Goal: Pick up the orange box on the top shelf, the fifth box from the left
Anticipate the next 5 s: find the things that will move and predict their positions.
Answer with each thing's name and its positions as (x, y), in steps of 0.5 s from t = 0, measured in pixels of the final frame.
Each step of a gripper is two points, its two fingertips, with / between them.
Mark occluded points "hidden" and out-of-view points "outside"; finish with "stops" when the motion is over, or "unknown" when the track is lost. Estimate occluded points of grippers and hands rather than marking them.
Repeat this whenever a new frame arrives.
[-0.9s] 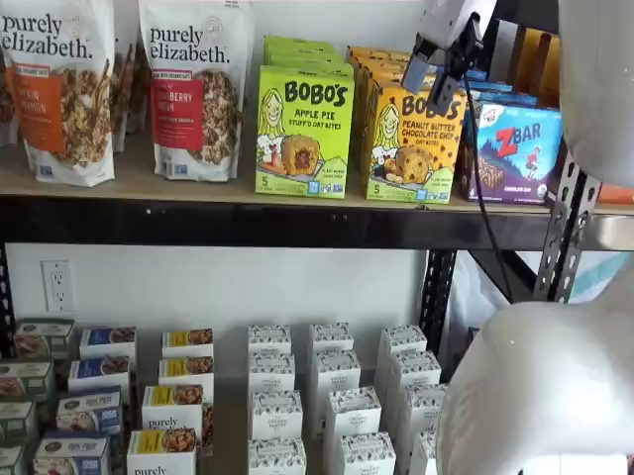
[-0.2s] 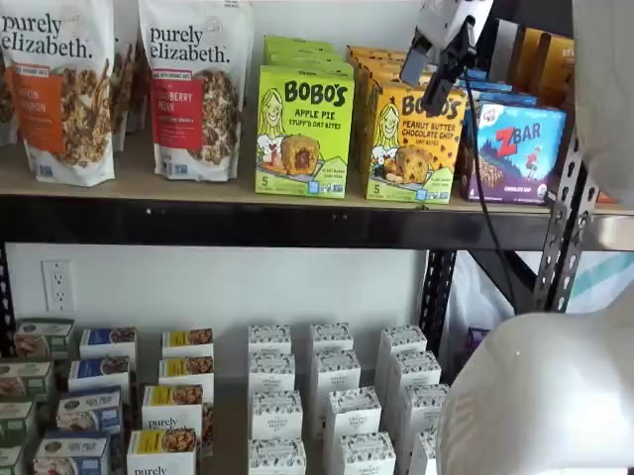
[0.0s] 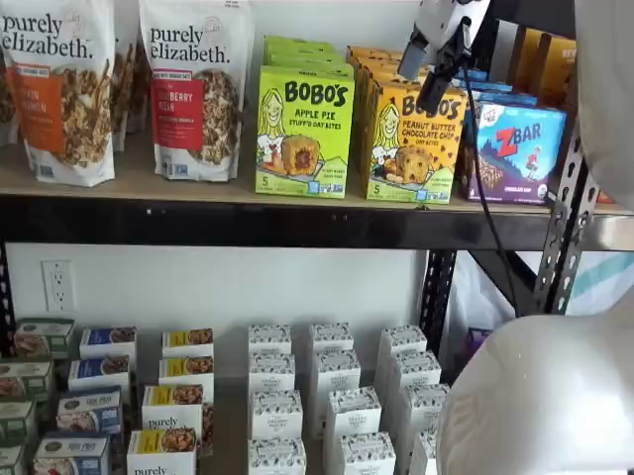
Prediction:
robot gripper: (405, 77)/(425, 110) (405, 70)/(423, 102) (406, 71)/(423, 102) (409, 77)/(427, 107) (408, 85)/(428, 113) (407, 94)/(426, 121) (408, 101)/(427, 127) (408, 104)/(426, 129) (408, 107)/(424, 130) (409, 111)/(421, 130) (410, 115)/(418, 130)

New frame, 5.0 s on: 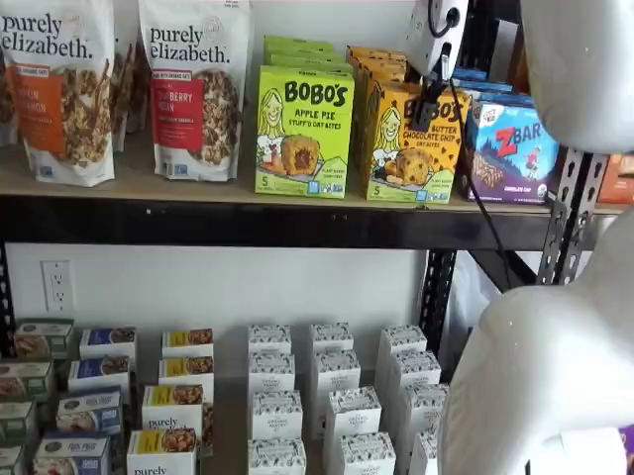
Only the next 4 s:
orange Bobo's peanut butter chocolate chip box: (414, 142) (413, 142) (412, 141) (411, 135) (416, 133) (429, 138) (439, 153) (450, 168) (456, 177)
robot gripper: (410, 115)/(418, 130) (409, 115)/(417, 130) (408, 114)/(416, 128) (407, 107)/(415, 122) (412, 105)/(419, 120) (425, 109)/(433, 125) (435, 123)/(444, 141) (445, 138)/(454, 157) (451, 146)/(461, 166)

